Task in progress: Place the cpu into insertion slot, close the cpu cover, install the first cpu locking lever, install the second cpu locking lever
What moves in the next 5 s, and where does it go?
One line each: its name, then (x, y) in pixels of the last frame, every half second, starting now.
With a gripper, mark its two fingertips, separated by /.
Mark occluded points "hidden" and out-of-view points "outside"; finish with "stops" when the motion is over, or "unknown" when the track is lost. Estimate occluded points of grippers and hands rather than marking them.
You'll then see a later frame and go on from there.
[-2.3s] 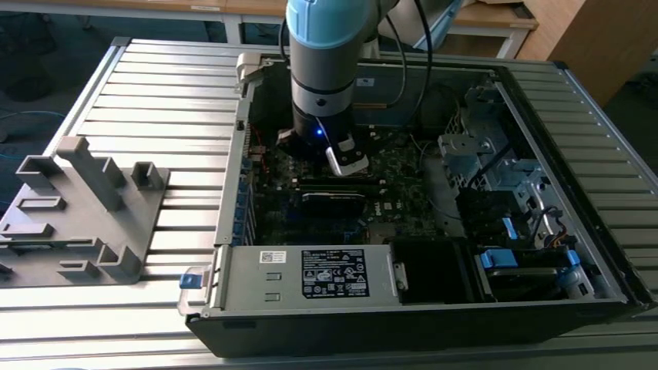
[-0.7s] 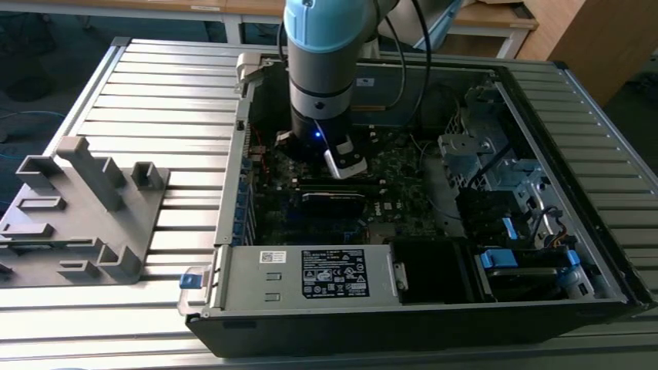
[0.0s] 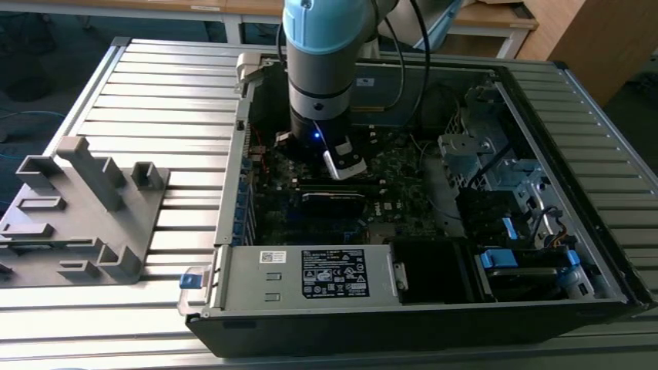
gripper: (321, 174)/(321, 174) (321, 174)/(321, 174) (321, 174)/(321, 174) (321, 171)/(321, 171) (321, 168)/(321, 168) (321, 168)/(321, 168) (325, 168)/(325, 168) (332, 168)/(332, 168) (339, 167)/(339, 167) (341, 164)/(341, 164) (342, 160)/(342, 160)

